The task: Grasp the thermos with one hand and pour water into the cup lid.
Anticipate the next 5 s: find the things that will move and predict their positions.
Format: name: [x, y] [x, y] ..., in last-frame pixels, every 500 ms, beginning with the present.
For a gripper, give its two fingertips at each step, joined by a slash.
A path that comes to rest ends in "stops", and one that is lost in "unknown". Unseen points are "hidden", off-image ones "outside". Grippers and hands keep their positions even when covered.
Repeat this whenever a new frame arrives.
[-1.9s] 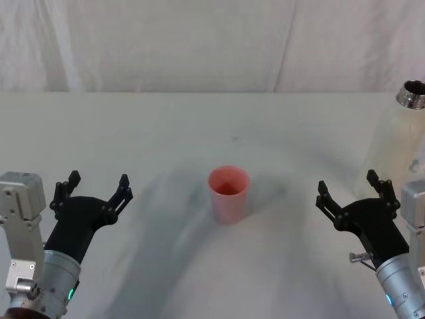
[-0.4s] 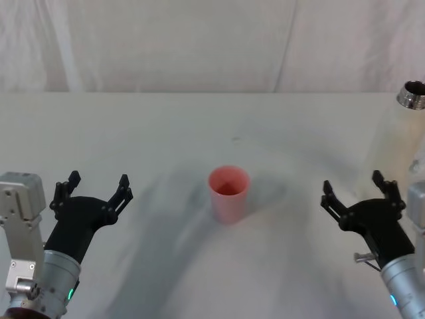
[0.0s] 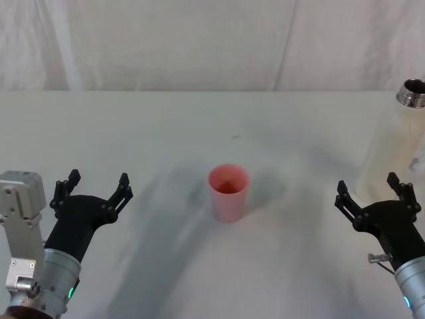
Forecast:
robot's right gripper: [342, 180]/[390, 173] [359, 180]/[407, 175] [368, 177]/[416, 173] [376, 171]/[424, 168] [378, 165]/outside [377, 158]/[424, 156] [376, 152]/[423, 151] [372, 149]/[418, 147] [369, 144]/[415, 142] stops

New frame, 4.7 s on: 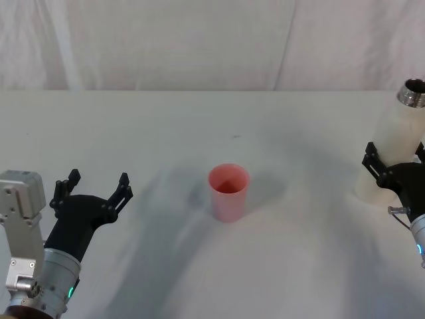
cream thermos with steel neck: [394, 144] [395, 143] [395, 139] [390, 132] [376, 131] [357, 131] [338, 133] [319, 134] [306, 132] [303, 132] [295, 139]
robot's right gripper: [370, 141]/[414, 139] [371, 141]/[414, 139] [372, 133]/[416, 129] [365, 128]/[409, 122] [347, 132]/[392, 121] [326, 137]/[369, 121] [309, 141]/[351, 123] [289, 150]/[329, 127] [281, 143]/[321, 117] [277, 145]/[316, 116] [270, 157]/[306, 124]

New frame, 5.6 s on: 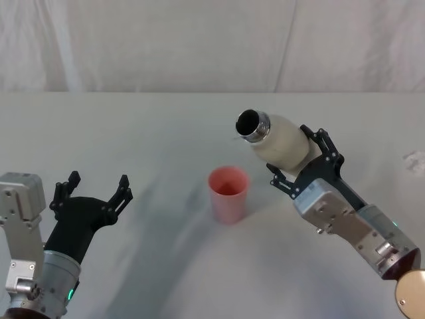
cream thermos with steel neck: [284, 144] [278, 143] [282, 142] [290, 140] [294, 144] [294, 150] [294, 150] [294, 148] [295, 143] stops
robot's right gripper: [264, 162]/[296, 128] [258, 164]/[285, 129] [263, 160]/[288, 125] [273, 158]/[294, 124] [275, 162]/[295, 129] [275, 166]/[294, 132] [275, 165]/[292, 132] [276, 164]/[291, 131] [277, 162]/[289, 130] [277, 163]/[288, 132] [281, 161]/[290, 130]

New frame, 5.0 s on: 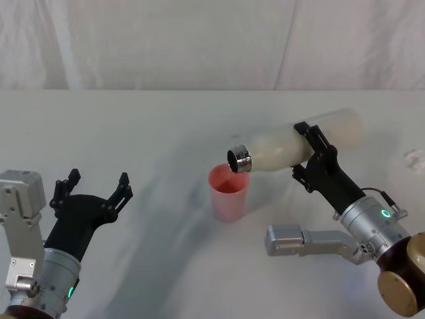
cream thermos with steel neck: [297, 142] [299, 138] [300, 138] [301, 137] [301, 136] [302, 134] [302, 132] [301, 132] [301, 131] [299, 134] [295, 138]
robot's right gripper: [281, 161]/[290, 130] [283, 159]/[292, 128] [284, 156]/[293, 126] [284, 155]/[293, 125] [285, 155]/[294, 124] [285, 154]/[294, 123] [285, 153]/[294, 123] [285, 153]/[293, 122] [285, 152]/[293, 122] [281, 153]/[293, 121] [276, 157]/[294, 122]

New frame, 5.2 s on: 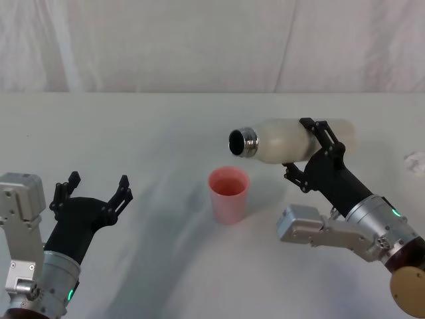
cream thermos with steel neck: [294, 140] [294, 137] [301, 138] [314, 140] [322, 143] [327, 147] [328, 152] [328, 154] [326, 151] [324, 148] [323, 146]
robot's right gripper: [274, 157]/[296, 122] [276, 154]/[305, 119] [280, 155]/[316, 124] [291, 154]/[329, 131] [298, 152]/[337, 135] [302, 155]/[342, 139] [306, 157]/[345, 143] [304, 157]/[342, 144] [302, 153]/[340, 140] [300, 150]/[337, 138] [301, 147]/[339, 135]

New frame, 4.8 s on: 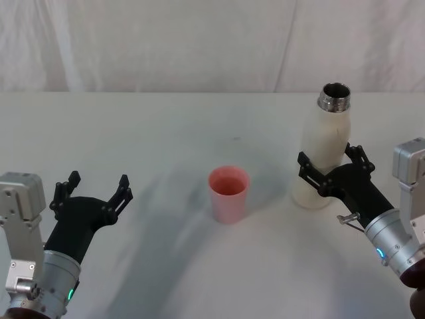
robot's right gripper: [301, 149]/[338, 137] [301, 147]/[339, 134] [301, 147]/[338, 134] [300, 148]/[339, 134] [303, 149]/[342, 135] [309, 154]/[348, 141] [315, 162]/[355, 148] [321, 177]/[361, 164] [309, 191]/[349, 177] [298, 192]/[338, 177] [299, 192]/[338, 178]

